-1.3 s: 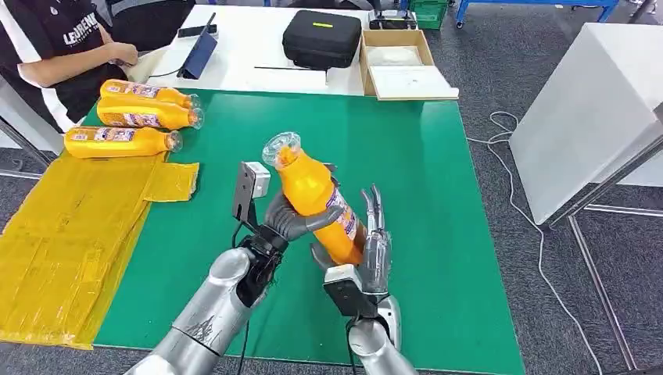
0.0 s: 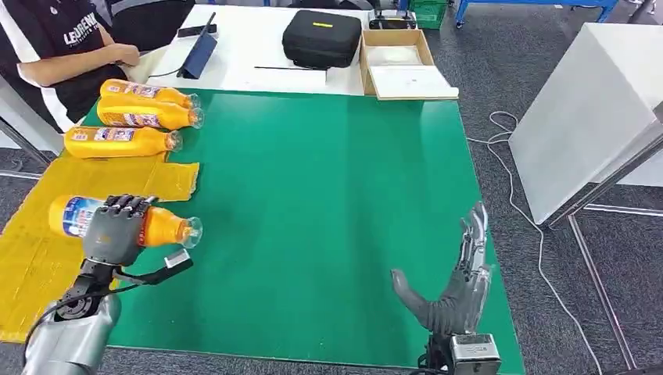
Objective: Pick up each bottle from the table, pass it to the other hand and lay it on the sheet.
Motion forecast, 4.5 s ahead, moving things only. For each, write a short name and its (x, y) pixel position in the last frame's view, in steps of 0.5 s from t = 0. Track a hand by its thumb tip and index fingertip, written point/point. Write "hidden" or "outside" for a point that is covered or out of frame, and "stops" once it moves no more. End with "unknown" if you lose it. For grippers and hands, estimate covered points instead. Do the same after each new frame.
orange Tide bottle: (122, 222) (102, 223) (70, 257) (61, 261) (65, 247) (65, 252) (63, 255) (65, 252) (74, 243) (96, 192)
left robot hand: (145, 237)/(153, 199) (128, 239)/(135, 197) (99, 268)/(98, 229) (91, 273)/(89, 230) (97, 268)/(88, 219) (105, 266)/(98, 215) (138, 246)/(125, 196) (199, 226)/(167, 176) (260, 240)/(229, 183) (292, 238)/(261, 182)
right robot hand: (395, 271)/(480, 203) (397, 276)/(481, 206) (394, 295)/(469, 223) (380, 302)/(452, 228) (373, 304)/(438, 227) (372, 300)/(437, 223) (375, 295)/(444, 221) (383, 278)/(452, 213) (392, 233)/(446, 184) (386, 211)/(432, 168)
human hand on the left: (135, 49)/(138, 60) (135, 49)/(138, 60) (136, 50)/(138, 61) (136, 53)/(138, 64) (136, 53)/(138, 64) (123, 55)/(124, 68) (87, 69)/(83, 83) outside (49, 215)/(21, 256) (60, 173)/(52, 209)

